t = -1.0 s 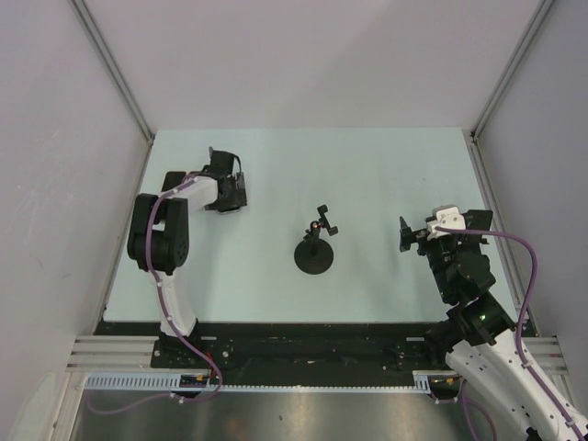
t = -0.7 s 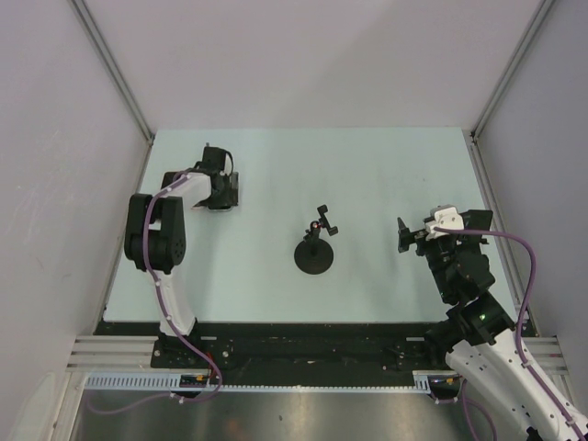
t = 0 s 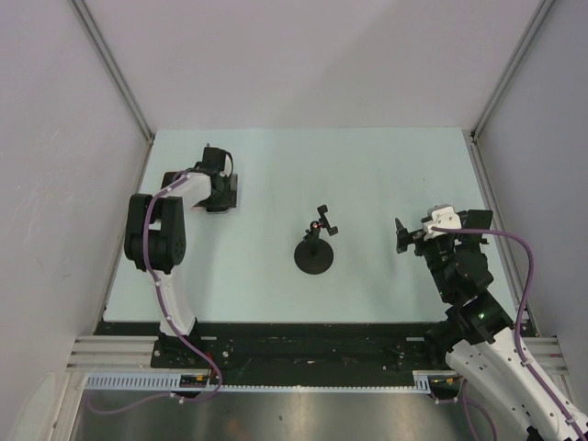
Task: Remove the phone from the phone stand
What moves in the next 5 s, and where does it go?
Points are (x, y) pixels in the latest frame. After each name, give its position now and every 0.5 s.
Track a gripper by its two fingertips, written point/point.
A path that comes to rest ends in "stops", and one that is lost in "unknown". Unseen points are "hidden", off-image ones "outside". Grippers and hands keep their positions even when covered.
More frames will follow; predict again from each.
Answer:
robot's left gripper: (207, 206)/(229, 206) (206, 204)/(231, 202) (212, 215)/(236, 205) (217, 216)/(239, 205) (216, 210)/(238, 199) (210, 203)/(234, 190) (177, 174)/(211, 168) (186, 204)/(221, 205) (188, 203)/(223, 204) (192, 203)/(227, 206) (193, 204)/(228, 207)
robot's right gripper: (397, 218)/(434, 207) (396, 219)/(433, 207) (396, 219)/(433, 206) (396, 219)/(433, 206) (396, 219)/(433, 206) (370, 222)/(401, 204) (327, 230)/(345, 204) (323, 242)/(335, 218) (324, 241)/(328, 230) (316, 246)/(319, 238) (352, 218)/(360, 215)

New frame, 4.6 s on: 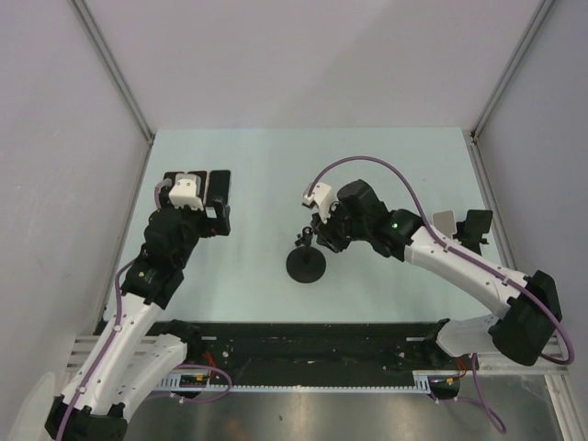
black round-base phone stand: (307, 255) hidden hidden hidden hidden (404, 241) stops
robot's left gripper: (192, 204)/(227, 206) (193, 204)/(229, 207) (195, 204)/(230, 207) (195, 205)/(230, 208) (196, 205)/(231, 209) (196, 205)/(231, 209) (180, 204)/(217, 205) (107, 230)/(146, 221) (111, 235)/(150, 225) (106, 239)/(144, 225) (106, 240)/(143, 226)
robot's right gripper: (319, 240)/(324, 233) (368, 217)/(376, 216) (399, 222)/(407, 224) (411, 229)/(419, 233) (410, 228)/(418, 231) (396, 206)/(426, 220) (430, 190)/(469, 204) (478, 217)/(519, 231) (476, 227)/(517, 240) (472, 228)/(513, 242) (471, 228)/(512, 241)

